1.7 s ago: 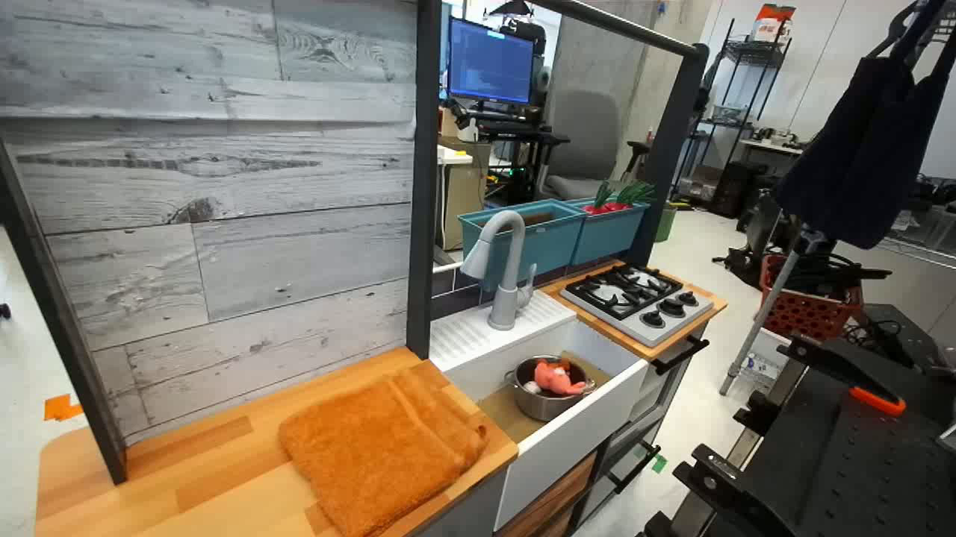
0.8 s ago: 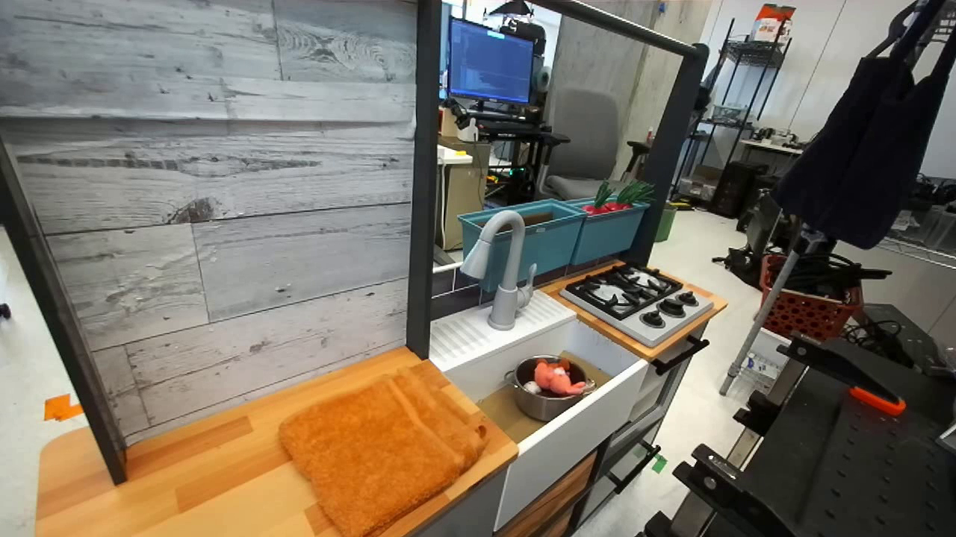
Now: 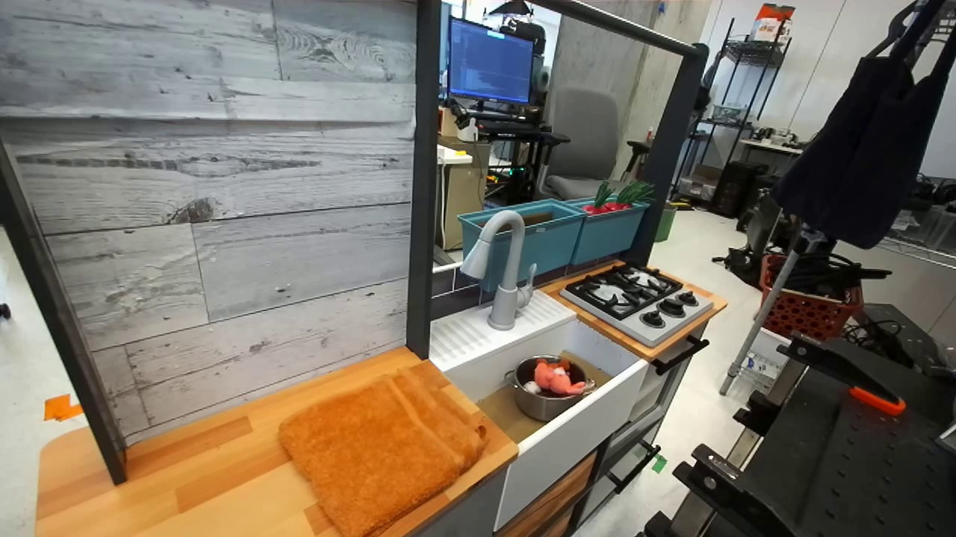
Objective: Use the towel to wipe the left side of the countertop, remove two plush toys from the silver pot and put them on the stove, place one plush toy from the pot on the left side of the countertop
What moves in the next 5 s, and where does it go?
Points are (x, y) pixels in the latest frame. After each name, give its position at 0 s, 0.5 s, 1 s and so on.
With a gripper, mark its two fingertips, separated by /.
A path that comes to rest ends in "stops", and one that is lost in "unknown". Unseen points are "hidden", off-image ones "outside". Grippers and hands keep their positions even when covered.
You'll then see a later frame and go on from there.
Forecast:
gripper: outside (874, 115)/(818, 105) (790, 149)/(751, 143) (722, 166)/(679, 154) (704, 178)/(654, 176) (559, 235)/(490, 236) (503, 338)/(436, 356) (509, 343)/(443, 361) (473, 403)/(405, 430) (428, 417)/(357, 448) (426, 421)/(354, 448)

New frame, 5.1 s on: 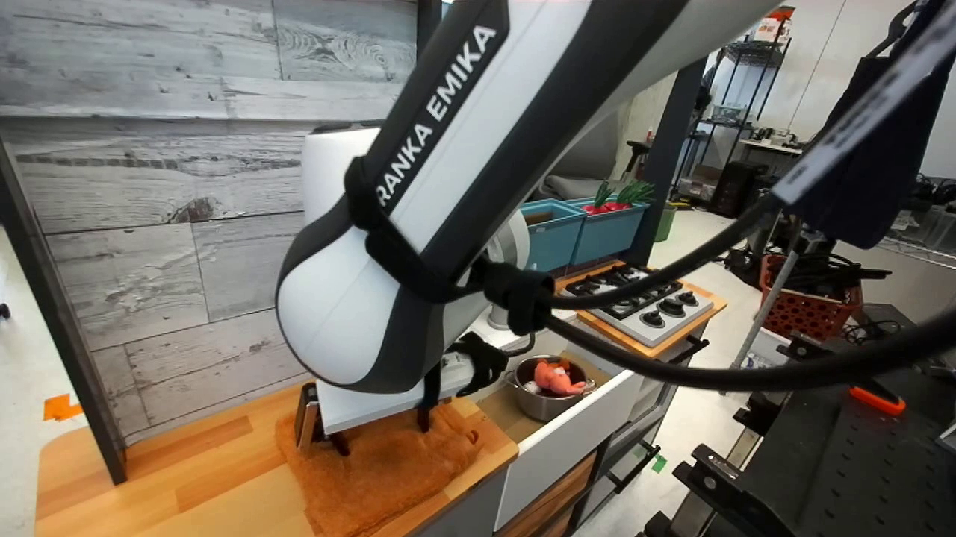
orange towel: (378, 450) (319, 496) (326, 467) (324, 482) (324, 497) (331, 511) (390, 477) (432, 452) hidden (369, 406) (385, 428)
gripper: (420, 426)/(347, 454) (342, 491)/outside (372, 440)/(292, 461) (437, 402)/(373, 410) (329, 500)/outside (341, 496)/outside (469, 436)/(400, 454) (438, 451)/(363, 477) (313, 493)/outside (394, 380)/(327, 386) (428, 405)/(363, 410)

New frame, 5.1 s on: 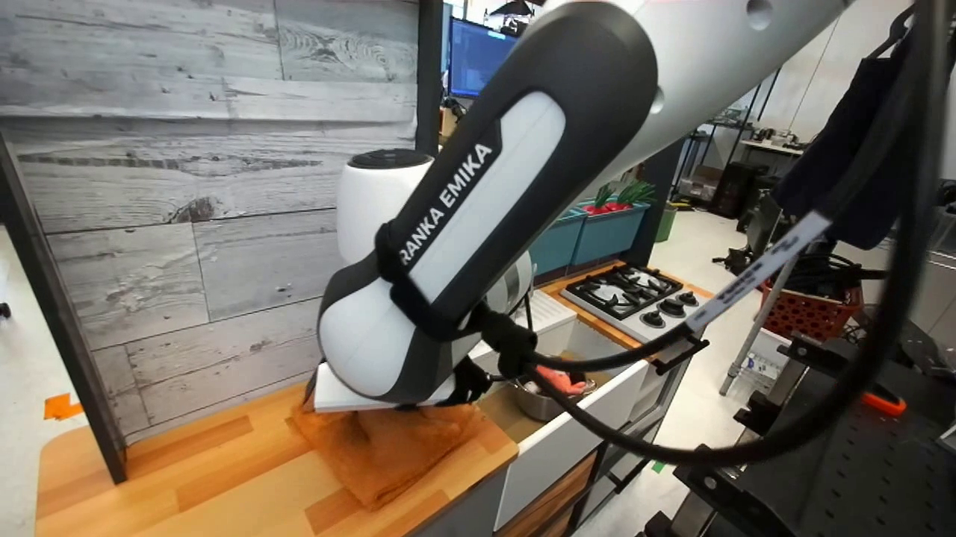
orange towel: (387, 431) (293, 485) (238, 515) (244, 510) (249, 504) (286, 492) (334, 477) (379, 462) hidden (318, 470) (405, 427)
gripper: (416, 415)/(348, 423) (270, 507)/outside (339, 464)/(252, 476) (413, 437)/(340, 440) (335, 487)/(242, 500) (334, 477)/(244, 492) (459, 413)/(395, 418) (414, 446)/(339, 462) (288, 508)/outside (391, 426)/(318, 435) (432, 414)/(366, 420)

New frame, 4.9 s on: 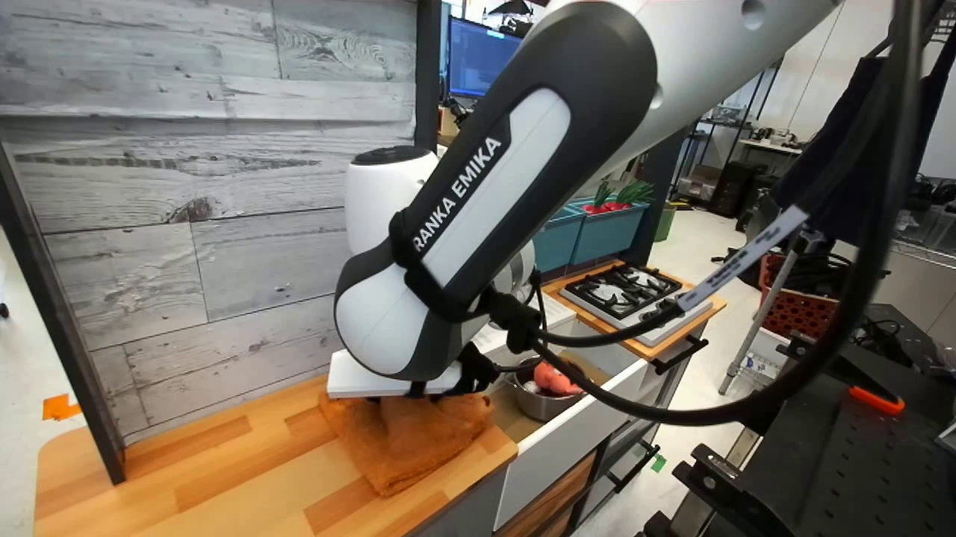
orange towel: (405, 427) hidden hidden (363, 453) (366, 450) stops
gripper: (440, 407)/(375, 413) (342, 479)/(251, 496) (282, 508)/(176, 531) (393, 438)/(319, 444) (419, 380)/(344, 394) (536, 298)/(467, 314) (610, 312)/(551, 328) (615, 318)/(557, 336) (602, 348)/(549, 358) (584, 353)/(531, 359) (600, 381)/(553, 392)

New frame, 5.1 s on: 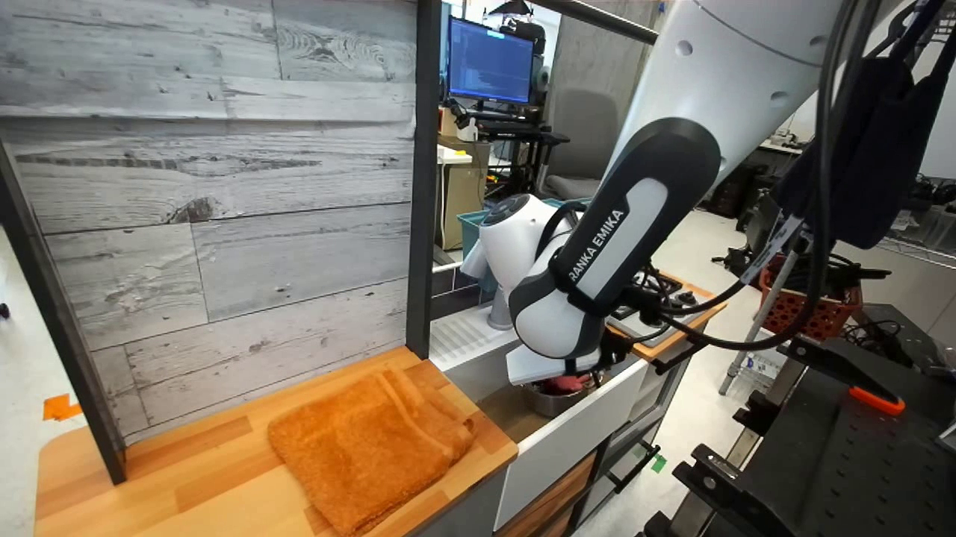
pink plush toy: (562, 380) (558, 381) (551, 383) (555, 384) (560, 385) (560, 385) (556, 374) (547, 364) (543, 362) (553, 374) (562, 379)
gripper: (596, 382)/(553, 392) (587, 381)/(573, 386) (583, 377)/(574, 380) (582, 370)/(576, 372) (602, 376)/(585, 382) (608, 376)/(582, 385) (608, 359)/(560, 375) (589, 345)/(540, 356) (570, 346)/(528, 354) (560, 362)/(546, 365) (562, 375)/(559, 375)

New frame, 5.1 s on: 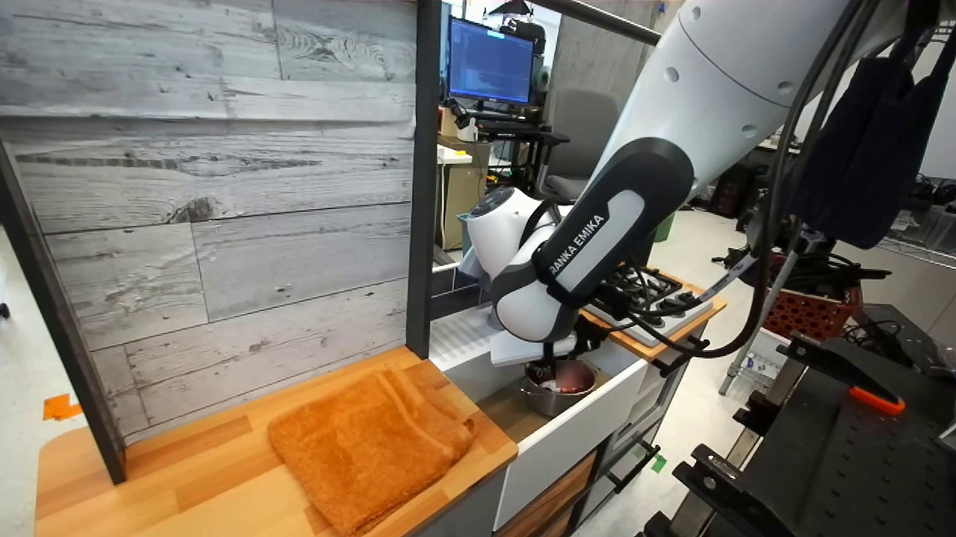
pink plush toy: (565, 379) (574, 365) (597, 315) (620, 262) (631, 288) stops
gripper: (562, 374)/(559, 375) (574, 354)/(572, 354) (606, 297)/(603, 297) (624, 247)/(621, 246) (639, 274)/(634, 273) (645, 278)/(631, 274) (702, 283)/(659, 284) (704, 284)/(656, 287) (700, 276)/(654, 282) (672, 246)/(633, 257) (588, 251)/(555, 265)

